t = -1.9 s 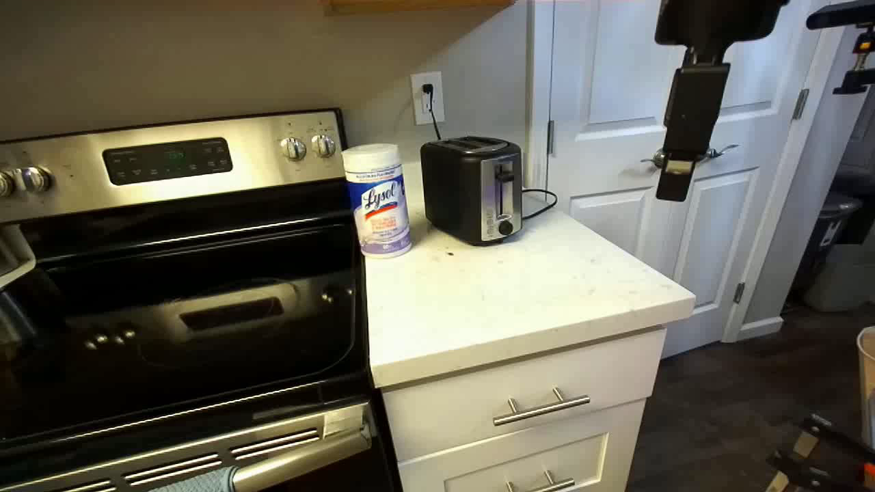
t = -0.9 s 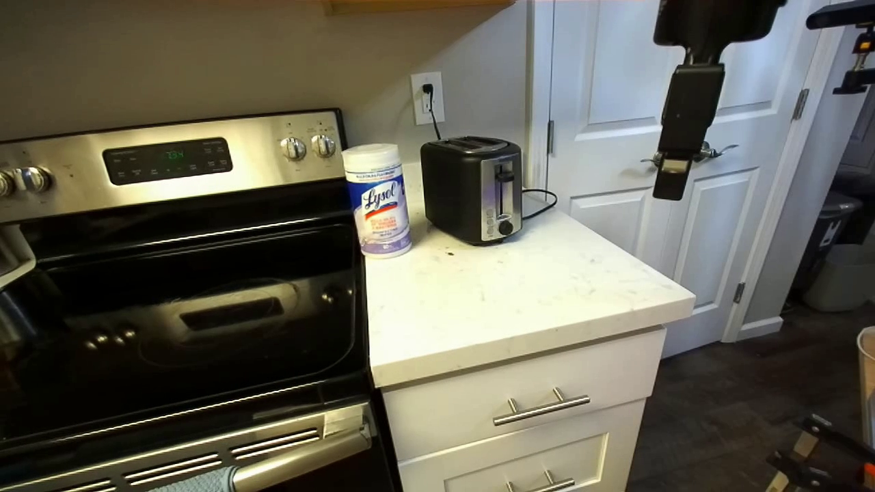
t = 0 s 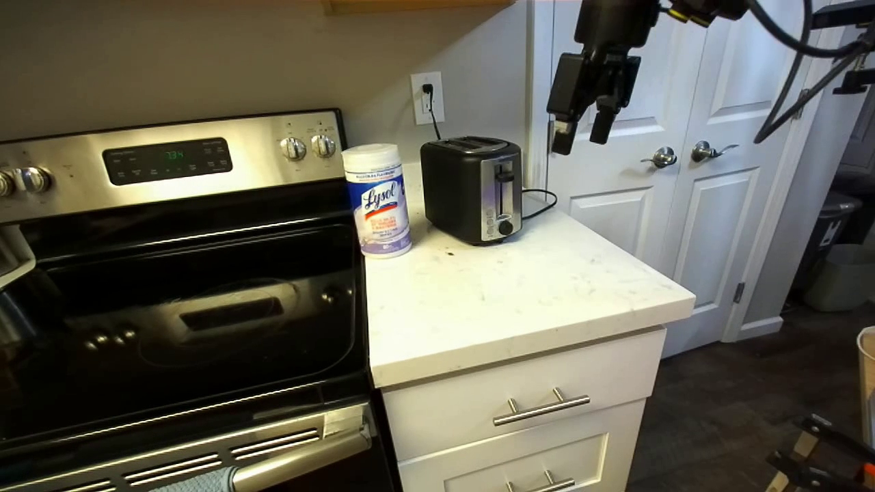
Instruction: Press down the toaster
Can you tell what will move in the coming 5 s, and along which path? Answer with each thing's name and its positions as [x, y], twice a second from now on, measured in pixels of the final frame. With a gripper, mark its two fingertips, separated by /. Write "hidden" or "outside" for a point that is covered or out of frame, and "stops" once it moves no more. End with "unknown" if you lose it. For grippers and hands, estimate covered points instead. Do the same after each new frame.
gripper: [598, 143]/[564, 153] [560, 156]/[524, 165] [560, 156]/[524, 165] [559, 160]/[519, 170] [567, 168]/[527, 181] [559, 168]/[519, 177] [538, 156]/[500, 161] [512, 167]/[495, 169] [502, 168]/[501, 168] [503, 168]/[503, 168] [508, 173]/[508, 174]

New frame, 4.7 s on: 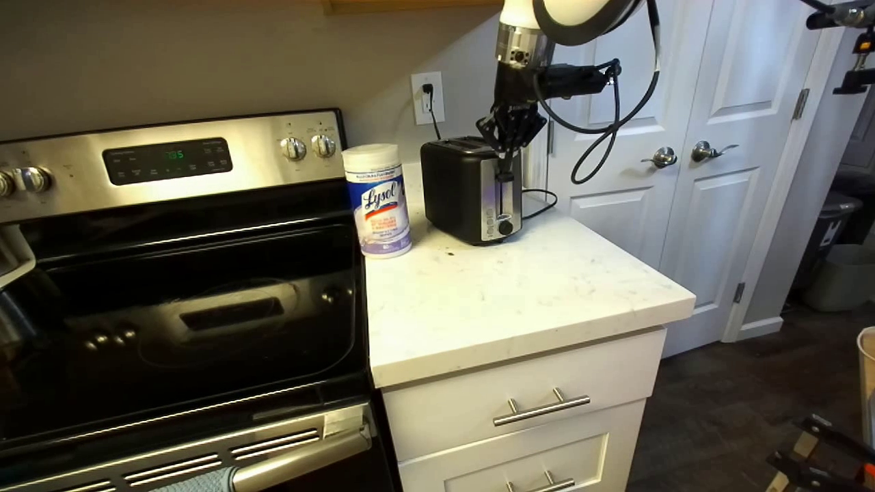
black toaster lever: [506, 176] [506, 176] [506, 176] [506, 176] [506, 176] [506, 176] [506, 176] [506, 176] [506, 187] [506, 198] [506, 210]
gripper: [504, 168]/[503, 168] [514, 179]/[513, 179] [531, 194]/[530, 194] [532, 168]/[531, 168] [528, 156]/[527, 156] [524, 170]/[524, 170] [518, 171]/[517, 171] [513, 166]/[513, 166] [509, 179]/[509, 179] [508, 190]/[508, 190] [508, 204]/[507, 204]

